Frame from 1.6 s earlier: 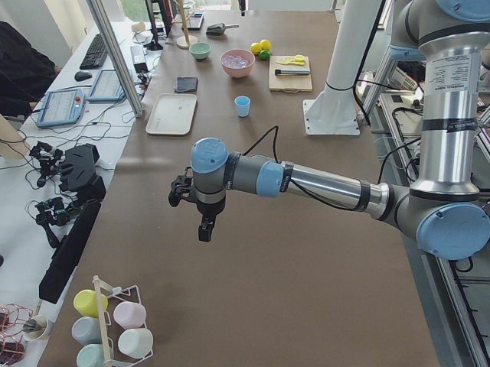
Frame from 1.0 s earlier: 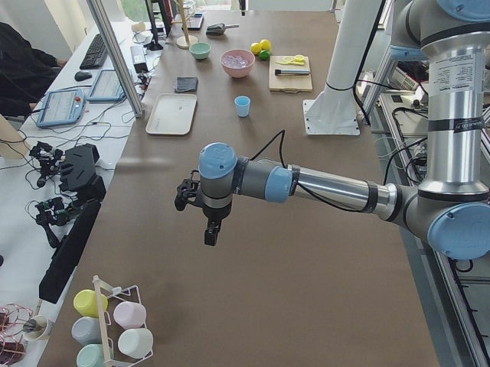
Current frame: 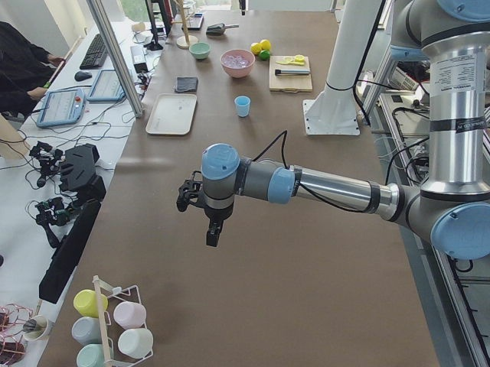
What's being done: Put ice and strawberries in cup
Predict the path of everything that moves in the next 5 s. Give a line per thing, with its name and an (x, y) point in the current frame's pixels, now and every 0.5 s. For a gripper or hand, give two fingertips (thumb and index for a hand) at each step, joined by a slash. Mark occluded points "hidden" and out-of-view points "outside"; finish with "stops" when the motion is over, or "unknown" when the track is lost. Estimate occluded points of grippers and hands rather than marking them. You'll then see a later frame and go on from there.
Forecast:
robot's right gripper: (245, 16)/(243, 11) (245, 16)/(243, 11) (245, 17)/(243, 11) (245, 16)/(243, 11) (244, 15)/(241, 9) (244, 19)/(240, 13) (243, 33)/(240, 27) (244, 49)/(240, 43) (246, 55)/(243, 49) (244, 58)/(242, 53) (243, 60)/(241, 55)

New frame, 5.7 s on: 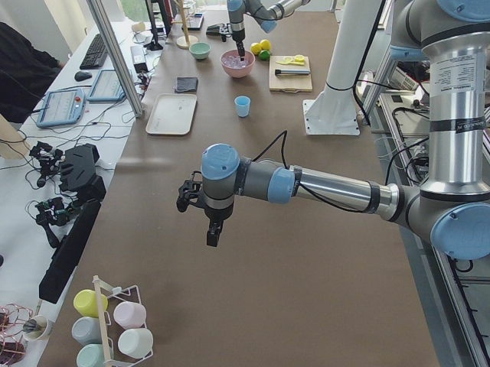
clear ice cube: (243, 61) (242, 61) (242, 61) (242, 62) (241, 70) (240, 77) (246, 87) (245, 92) (243, 93) (241, 95) hidden
robot's right gripper: (243, 62)/(241, 57) (244, 63)/(242, 58) (243, 62)/(242, 60) (242, 59)/(241, 57) (239, 61)/(238, 59) (243, 78)/(243, 76) (249, 90)/(249, 88) (247, 95)/(247, 93) (242, 99)/(243, 96) (240, 91)/(241, 86) (237, 69)/(240, 65)

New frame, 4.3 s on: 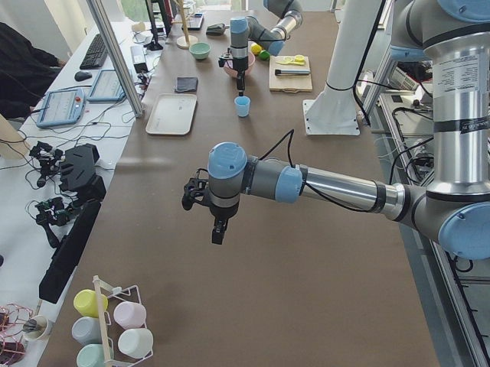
human hand on the left: outside outside (29, 80)/(32, 85) (30, 84)/(32, 89) (29, 84)/(31, 89) (28, 80)/(30, 85) (30, 85)/(32, 90) (29, 87)/(32, 92) (27, 85)/(30, 90) (24, 83)/(27, 88) (32, 92)/(36, 95)
robot's right gripper: (241, 97)/(242, 91) (237, 74)/(239, 70) (240, 61)/(243, 57) (241, 60)/(244, 56) (242, 63)/(245, 58) (243, 66)/(246, 61) (244, 67)/(247, 62) (244, 68)/(246, 63) (245, 67)/(246, 64) (242, 62)/(243, 60) (244, 74)/(245, 72)

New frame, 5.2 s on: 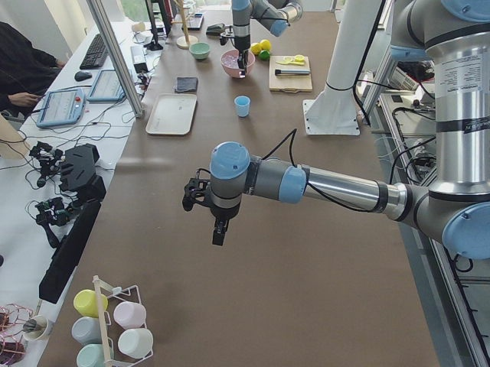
human hand on the left: (35, 96)/(41, 99) (36, 95)/(42, 97) (38, 94)/(43, 95) (35, 91)/(39, 93) (29, 87)/(32, 91) (24, 85)/(26, 90) (32, 98)/(33, 103) (35, 104)/(36, 109) stops
robot's left gripper: (219, 242)/(226, 216) (219, 241)/(225, 215) (220, 242)/(226, 216) (221, 243)/(228, 216) (221, 241)/(227, 214) (222, 239)/(229, 212) (222, 237)/(228, 210) (222, 236)/(228, 210) (222, 231)/(229, 205) stops
robot's right gripper: (244, 80)/(245, 78) (243, 95)/(244, 93) (244, 99)/(246, 94) (241, 88)/(245, 80) (239, 66)/(242, 58) (242, 59)/(244, 51) (236, 55)/(237, 48) (232, 55)/(233, 48) (235, 56)/(235, 48) (240, 56)/(242, 49) (245, 61)/(248, 55)

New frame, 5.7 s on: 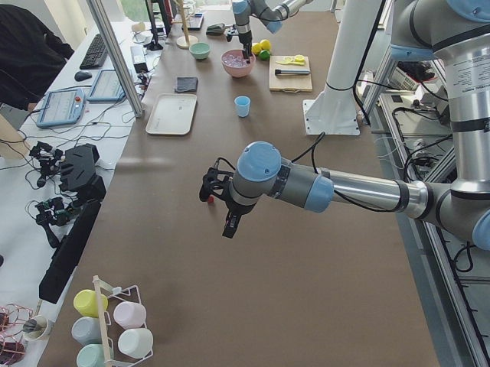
clear ice cube: hidden hidden hidden hidden (244, 63) (243, 63) (243, 62) (239, 62) (237, 63) (240, 77) (243, 91)
robot's left gripper: (227, 232)/(236, 206) (231, 233)/(240, 207) (235, 236)/(244, 209) (237, 236)/(245, 209) (237, 233)/(246, 206) (238, 233)/(246, 206) (241, 234)/(250, 206) (242, 234)/(250, 207) (244, 235)/(251, 208) (245, 241)/(252, 213) (245, 243)/(252, 215)
robot's right gripper: (249, 65)/(251, 58) (250, 66)/(251, 60) (248, 67)/(250, 61) (246, 66)/(248, 60) (246, 66)/(248, 61) (246, 66)/(247, 63) (245, 64)/(246, 61) (244, 58)/(245, 56) (238, 64)/(239, 62) (243, 85)/(244, 83) (243, 97)/(244, 94)

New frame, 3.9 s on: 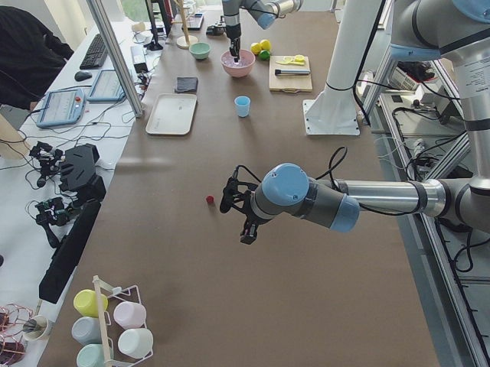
red strawberry: (210, 200) (210, 200) (210, 200) (210, 200) (210, 200) (210, 200) (210, 200) (210, 200) (210, 199) (210, 196) (224, 150)
clear ice cube: (237, 61) (239, 75) (242, 89) (244, 99) hidden hidden hidden hidden hidden hidden hidden
robot's left gripper: (243, 235)/(251, 207) (245, 240)/(251, 212) (245, 243)/(252, 215) (244, 243)/(251, 215) (222, 220)/(225, 194) (203, 204)/(205, 183) (204, 204)/(206, 186) (207, 205)/(209, 188) (208, 203)/(209, 194) (208, 192)/(208, 186) (216, 141)/(215, 136)
robot's right gripper: (237, 63)/(238, 60) (243, 82)/(244, 80) (243, 96)/(244, 94) (245, 100)/(246, 96) (236, 85)/(238, 79) (228, 60)/(229, 55) (227, 45)/(227, 41) (227, 42)/(227, 38) stops

